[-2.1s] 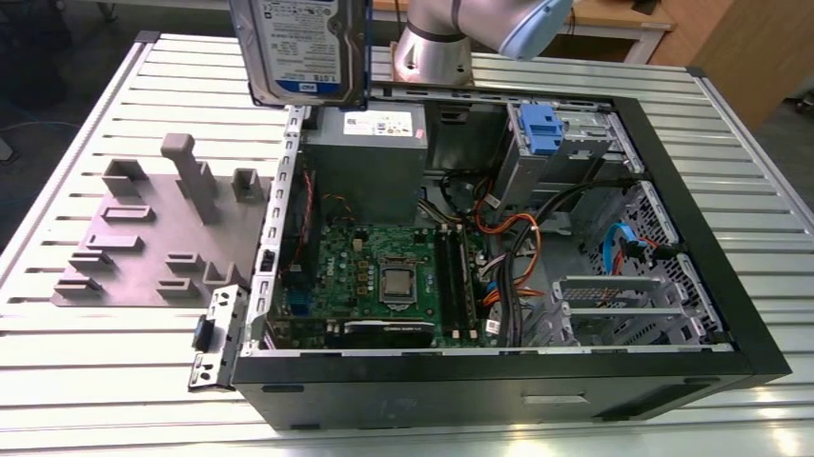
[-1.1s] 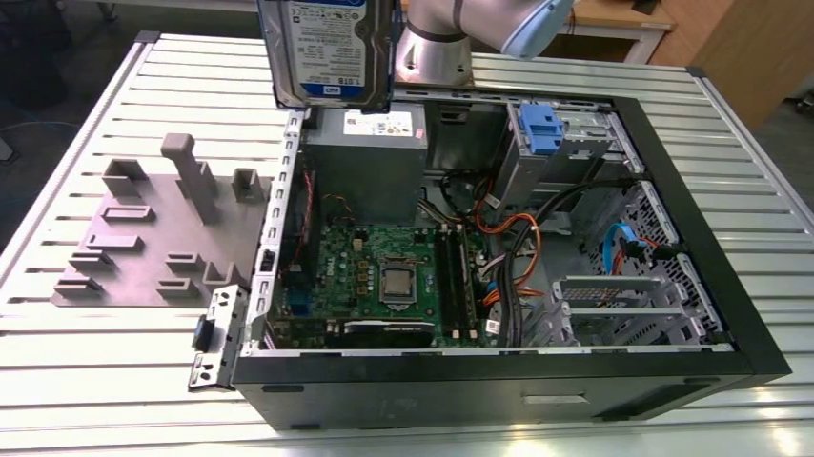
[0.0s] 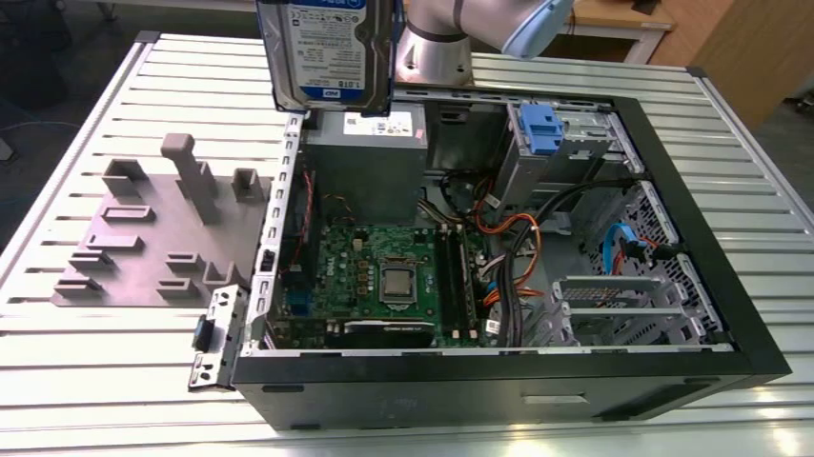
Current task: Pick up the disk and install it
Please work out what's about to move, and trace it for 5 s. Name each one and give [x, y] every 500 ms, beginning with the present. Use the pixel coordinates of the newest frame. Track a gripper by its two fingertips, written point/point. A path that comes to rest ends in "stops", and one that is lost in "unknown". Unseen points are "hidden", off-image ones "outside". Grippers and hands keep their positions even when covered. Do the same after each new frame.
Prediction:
hard disk in blue caddy: [327, 29] [334, 30] [339, 31] [341, 32] [341, 32] [346, 32] [352, 34] [356, 36] [362, 42] [368, 48] [376, 55]
gripper: outside outside outside/[293, 0] outside/[294, 0] outside/[295, 0] outside/[299, 1] outside/[310, 2] outside/[312, 3] outside/[314, 9] outside/[316, 18] [337, 4]/[334, 23]

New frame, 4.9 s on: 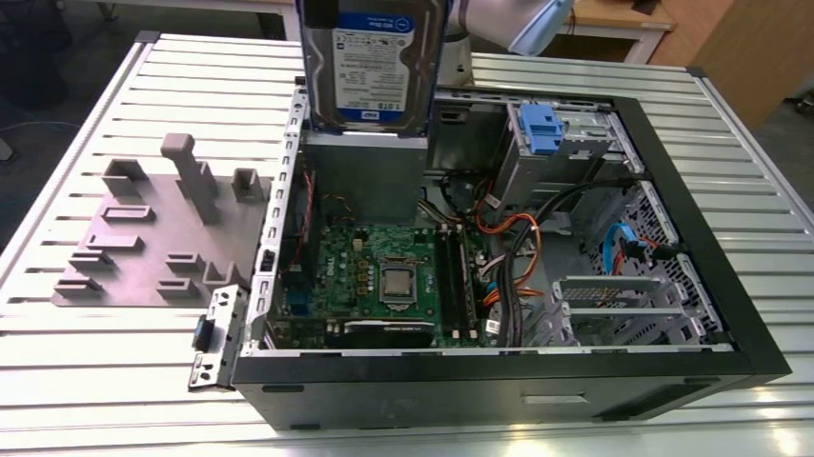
hard disk in blue caddy: [373, 53] [386, 58] [397, 65] [407, 74] [424, 77] [440, 80] [457, 83] [457, 85] stops
gripper: [333, 3]/[329, 22] [348, 8]/[345, 27] [351, 18]/[349, 38] [366, 25]/[364, 46] [388, 31]/[388, 52] [409, 36]/[409, 57] [413, 37]/[413, 58] [413, 38]/[413, 59] [413, 40]/[414, 61] [413, 43]/[414, 65] [413, 46]/[414, 68]

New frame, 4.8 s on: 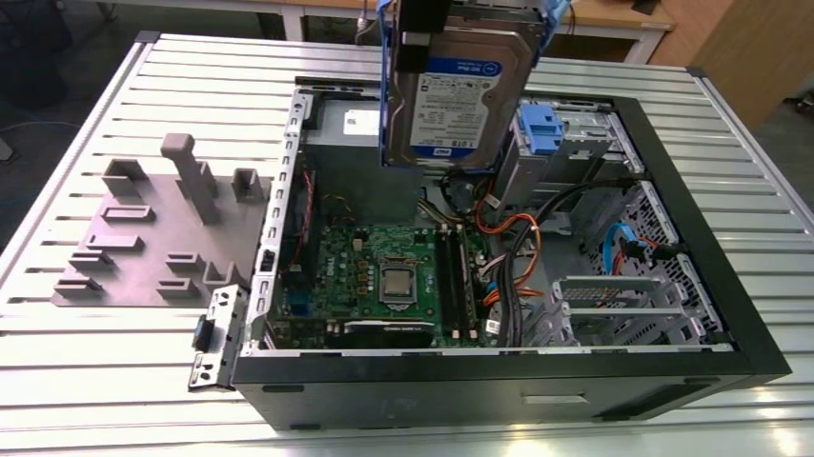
hard disk in blue caddy: [458, 90] [459, 90] [459, 89] [460, 89] [460, 89] [462, 91] [464, 93] [466, 95] [467, 97] [471, 100] [475, 103]
gripper: [413, 45]/[414, 67] [413, 47]/[414, 68] [414, 41]/[415, 63] [414, 40]/[415, 62] [414, 41]/[415, 63] [415, 43]/[415, 65] [415, 44]/[415, 66] [415, 47]/[416, 70] [418, 50]/[419, 73] [428, 51]/[429, 74] [430, 53]/[432, 76]

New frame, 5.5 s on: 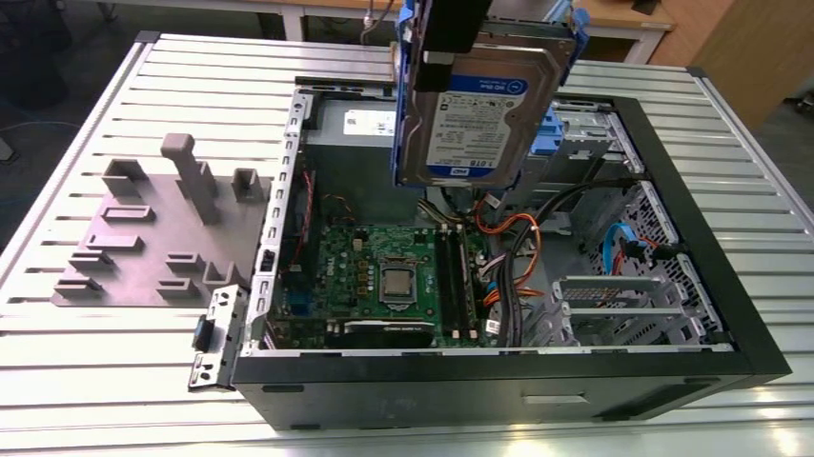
hard disk in blue caddy: [480, 107] [489, 114] [499, 122] [509, 129] [524, 137] [535, 147] [542, 157] [557, 168] [575, 175] [597, 180] [609, 190]
gripper: [432, 62]/[434, 86] [435, 71]/[437, 97] [441, 81]/[444, 107] [461, 87]/[464, 113] [478, 92]/[483, 119] [484, 103]/[489, 132] [488, 118]/[493, 149] [498, 132]/[504, 164] [528, 138]/[536, 169] [547, 144]/[556, 176] [558, 155]/[568, 188]

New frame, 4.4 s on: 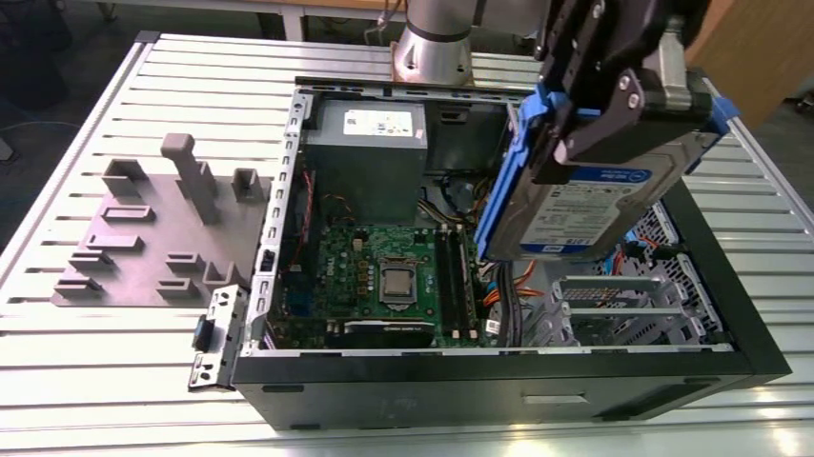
hard disk in blue caddy: [594, 178] [607, 188] [621, 198] [631, 206] [638, 209] [650, 215] [662, 217] [671, 219] [682, 223] [689, 225] [693, 226]
gripper: [544, 142]/[553, 174] [555, 153]/[565, 185] [567, 163]/[578, 196] [578, 171]/[589, 204] [581, 176]/[592, 209] [597, 179]/[608, 212] [611, 183]/[623, 215] [619, 186]/[631, 218] [632, 190]/[645, 222] [639, 192]/[652, 224] [641, 194]/[654, 226]

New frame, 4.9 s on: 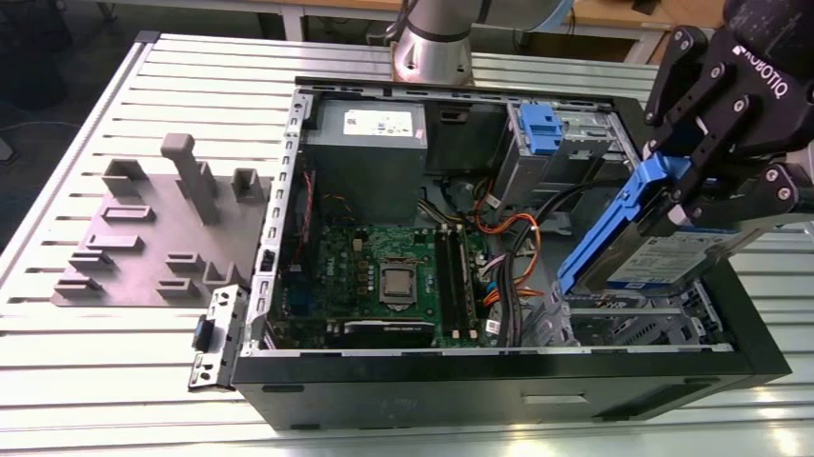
hard disk in blue caddy: [693, 226] [693, 228] [693, 231] [692, 233] [690, 234] [688, 236] [687, 238] [683, 244] [662, 262] [640, 281] [619, 300]
gripper: [640, 194]/[653, 225] [642, 197]/[655, 228] [642, 199]/[655, 230] [643, 201]/[656, 232] [642, 203]/[654, 234] [640, 205]/[653, 236] [639, 207]/[651, 239] [638, 209]/[651, 240] [638, 209]/[651, 240] [638, 206]/[652, 243] [632, 207]/[650, 252]

